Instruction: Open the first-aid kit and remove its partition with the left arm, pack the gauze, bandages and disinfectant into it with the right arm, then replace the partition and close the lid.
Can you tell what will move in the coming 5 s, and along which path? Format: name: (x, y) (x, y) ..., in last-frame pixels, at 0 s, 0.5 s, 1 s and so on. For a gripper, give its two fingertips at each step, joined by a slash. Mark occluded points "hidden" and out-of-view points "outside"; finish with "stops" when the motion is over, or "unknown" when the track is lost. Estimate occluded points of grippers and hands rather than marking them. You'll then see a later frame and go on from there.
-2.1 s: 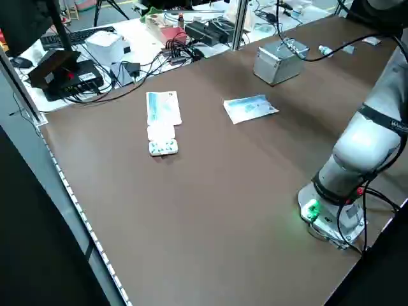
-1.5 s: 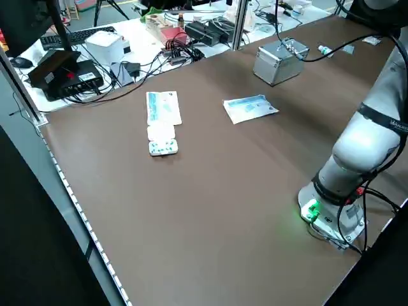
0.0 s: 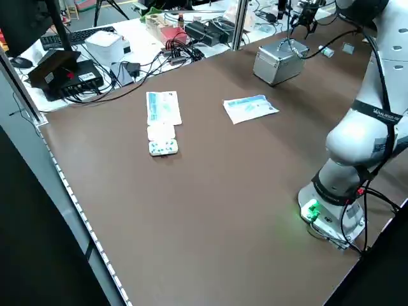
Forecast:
left gripper: (290, 34)/(305, 39) (287, 37)/(302, 42) (283, 40)/(300, 45) (283, 40)/(300, 45) (283, 40)/(300, 45) (283, 40)/(300, 45) (283, 40)/(300, 45) (283, 40)/(299, 45) (284, 41)/(299, 46) (285, 41)/(297, 45) (286, 42)/(294, 45)

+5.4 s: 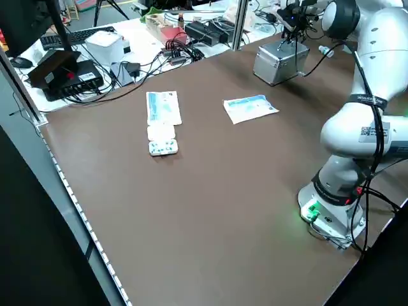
silver first-aid kit with hinged lid: (280, 62) (281, 61) (281, 59) (282, 58) (283, 57) (283, 57) (284, 57) (284, 57) (285, 57) stops
left gripper: (288, 42)/(291, 44) (289, 40)/(293, 42) (291, 39)/(295, 41) (295, 38)/(299, 40) (299, 39)/(303, 41) (302, 39)/(306, 41) (305, 42)/(309, 44) (308, 45)/(312, 47) (304, 46)/(310, 48) (290, 44)/(301, 47) (283, 43)/(297, 47)

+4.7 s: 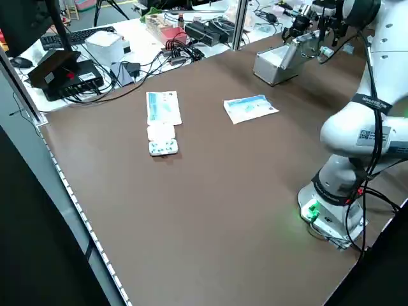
left gripper: (283, 43)/(297, 47) (283, 43)/(297, 47) (283, 43)/(297, 46) (285, 40)/(299, 43) (289, 33)/(304, 35) (281, 33)/(292, 34) (274, 35)/(281, 33) (274, 42)/(281, 41) (274, 50)/(282, 48) (275, 55)/(283, 52) (275, 59)/(283, 56)

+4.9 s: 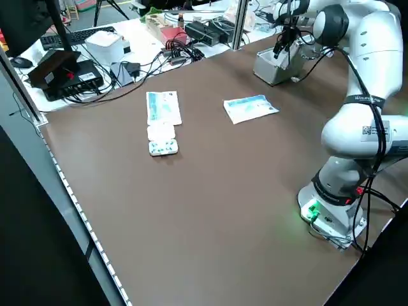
white partition tray: (279, 57) (279, 57) (279, 57) (279, 57) (279, 57) (279, 57) (279, 57) (279, 56) (280, 56) (280, 51) (279, 41)
small white disinfectant bottle: (326, 51) (326, 51) (326, 51) (326, 51) (326, 51) (326, 51) (326, 51) (326, 51) (326, 51) (324, 45) (320, 31)
left gripper: (275, 59)/(283, 55) (276, 60)/(283, 56) (276, 60)/(283, 57) (276, 61)/(284, 58) (276, 61)/(284, 58) (277, 61)/(284, 58) (278, 63)/(282, 60) (280, 63)/(282, 61) (280, 62)/(283, 60) (280, 56)/(283, 54) (279, 45)/(282, 43)

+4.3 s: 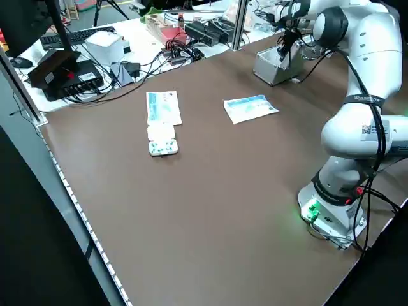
white partition tray: (280, 55) (279, 45) (279, 35) (276, 26) (252, 26) (228, 27) (221, 41) (216, 57) (215, 65) (214, 73) (214, 80)
small white disinfectant bottle: (326, 51) (322, 37) (318, 24) (314, 11) hidden hidden hidden (279, 62) stops
left gripper: (280, 61)/(283, 59) (280, 50)/(282, 48) (279, 39)/(281, 38) (276, 29)/(279, 27) (252, 29)/(255, 27) (228, 29)/(230, 27) (220, 44)/(222, 43) (213, 61)/(215, 59) (210, 67)/(214, 65) (207, 71)/(214, 69) (205, 75)/(214, 73)

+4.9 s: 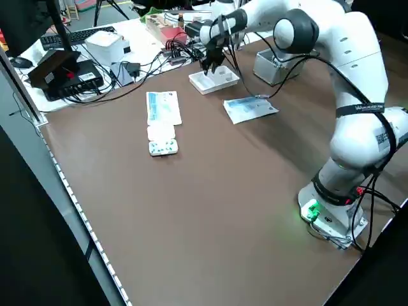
small pale gauze packet: hidden hidden hidden (348, 48) (348, 48) (343, 42) (336, 34) (330, 27) (312, 29) (294, 32) hidden
right gripper: outside outside outside (347, 44)/(357, 46) (350, 46)/(353, 47) (344, 39)/(347, 40) (338, 31)/(340, 33) (331, 23)/(334, 25) (316, 24)/(319, 25) (301, 24)/(304, 25) (293, 39)/(297, 41)

